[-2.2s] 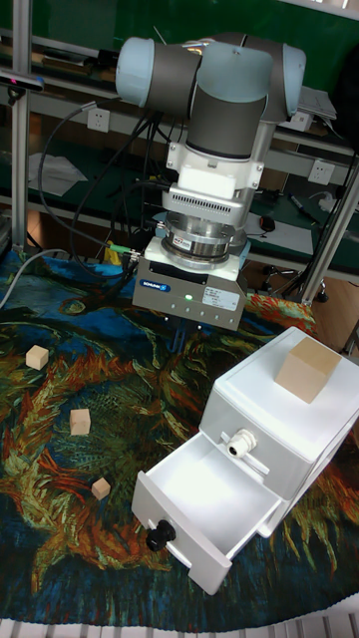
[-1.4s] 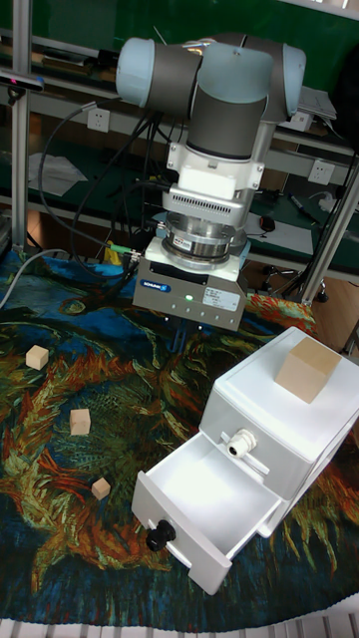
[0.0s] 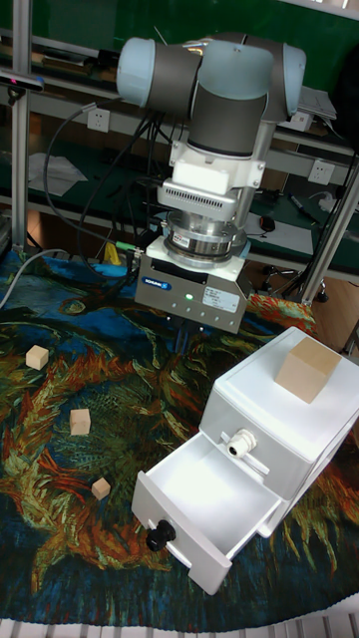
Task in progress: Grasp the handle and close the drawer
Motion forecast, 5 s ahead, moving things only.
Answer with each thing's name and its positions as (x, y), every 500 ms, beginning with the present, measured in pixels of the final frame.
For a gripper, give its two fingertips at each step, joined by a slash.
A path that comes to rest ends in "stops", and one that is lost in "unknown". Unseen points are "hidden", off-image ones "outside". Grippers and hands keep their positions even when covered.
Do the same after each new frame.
robot gripper: (177, 352)/(182, 354) (175, 358)/(181, 359) (173, 363)/(179, 365) (172, 362)/(178, 364) (171, 362)/(177, 363) (170, 361)/(176, 363) (169, 362)/(175, 363) (168, 362)/(174, 364) (166, 362)/(172, 363) (162, 360)/(169, 362) (160, 362)/(166, 364)

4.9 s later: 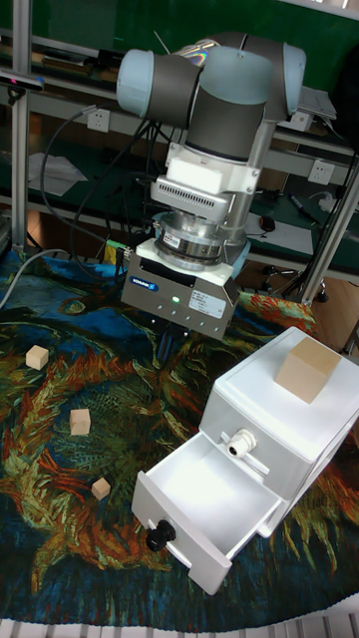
robot gripper: (159, 359)/(165, 361) (162, 376)/(168, 378) (164, 393)/(171, 395) (166, 410)/(173, 412) (165, 427)/(172, 430) (160, 426)/(167, 429) (153, 421)/(160, 425) (143, 420)/(150, 423) (149, 434)/(156, 438) (156, 451)/(163, 455) (161, 467)/(168, 470)

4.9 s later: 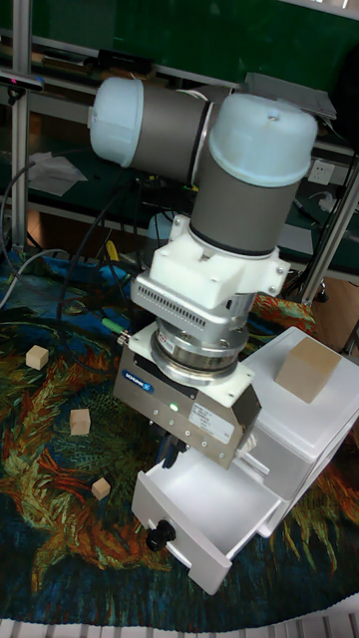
robot gripper: (160, 464)/(168, 468) (162, 478)/(169, 481) (164, 491)/(171, 495) (163, 497)/(171, 501) (159, 492)/(167, 496) (156, 488)/(163, 490) (149, 487)/(157, 489) (142, 489)/(150, 491) (142, 488)/(150, 490) (141, 488)/(149, 490) (137, 489)/(145, 490)

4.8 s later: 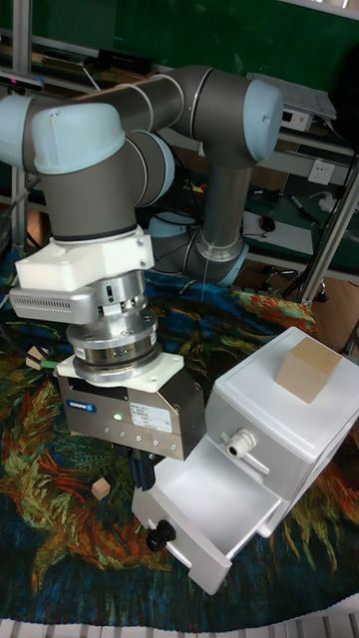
robot gripper: (139, 488)/(147, 489) (133, 490)/(142, 491) (128, 492)/(137, 493) (139, 497)/(148, 499) (153, 505)/(162, 506) (139, 504)/(159, 509) (125, 504)/(155, 511) (111, 509)/(145, 517) (106, 515)/(140, 523) (115, 516)/(148, 522) (124, 517)/(157, 521)

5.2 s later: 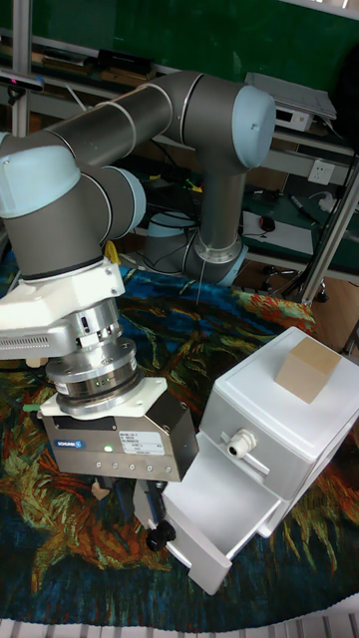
robot gripper: (127, 517)/(160, 521) (124, 516)/(158, 520) (120, 514)/(156, 518) (117, 513)/(154, 517) (114, 513)/(151, 519) (117, 522)/(154, 529) (127, 546)/(162, 552) (137, 570)/(171, 576) (127, 571)/(161, 577) (113, 567)/(147, 573) (98, 562)/(133, 569)

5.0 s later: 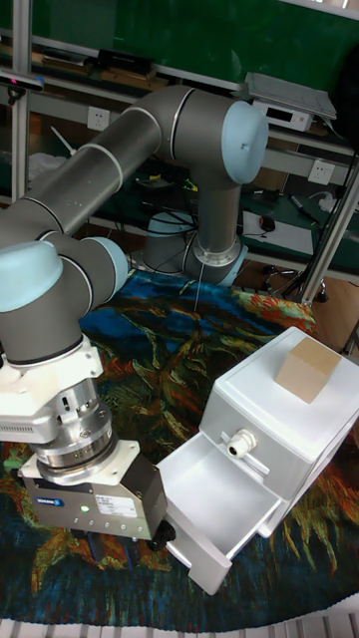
robot gripper: (98, 562)/(133, 569) (97, 567)/(133, 575) (110, 559)/(144, 566) (127, 548)/(158, 554) (140, 538)/(169, 545) (141, 543)/(172, 550) (151, 545)/(179, 554) (153, 545)/(180, 556) (144, 543)/(171, 557) (139, 541)/(166, 557) (135, 537)/(162, 553)

